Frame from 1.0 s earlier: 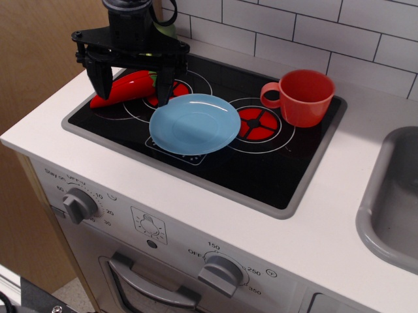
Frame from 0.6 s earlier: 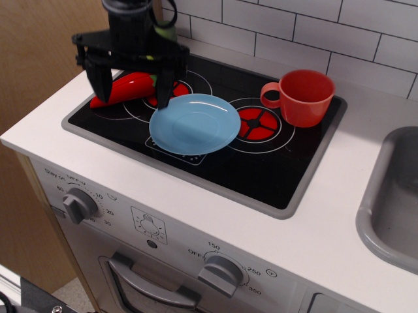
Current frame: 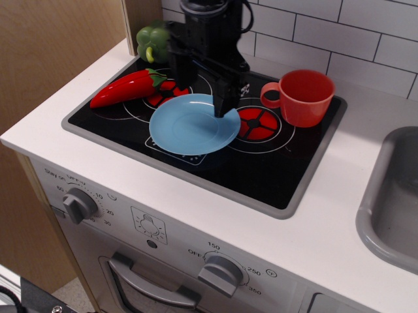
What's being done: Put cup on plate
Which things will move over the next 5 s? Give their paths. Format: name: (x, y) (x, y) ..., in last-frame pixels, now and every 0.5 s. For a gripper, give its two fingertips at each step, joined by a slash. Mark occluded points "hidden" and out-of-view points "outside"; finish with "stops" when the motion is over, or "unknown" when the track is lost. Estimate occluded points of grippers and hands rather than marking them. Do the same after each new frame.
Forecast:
red cup: (302, 98) (302, 98) (302, 98) (304, 97) (308, 93) (287, 77) (228, 80) (189, 96) (176, 110) stops
black gripper: (183, 89)/(220, 117) (227, 79)/(249, 110) (243, 71)/(262, 102) (251, 86)/(264, 106) (260, 99)/(266, 108) (238, 87)/(244, 95) (179, 93)/(185, 101) (140, 110)/(146, 118) (135, 120)/(140, 129) (119, 73)/(144, 102) (114, 40)/(148, 65)

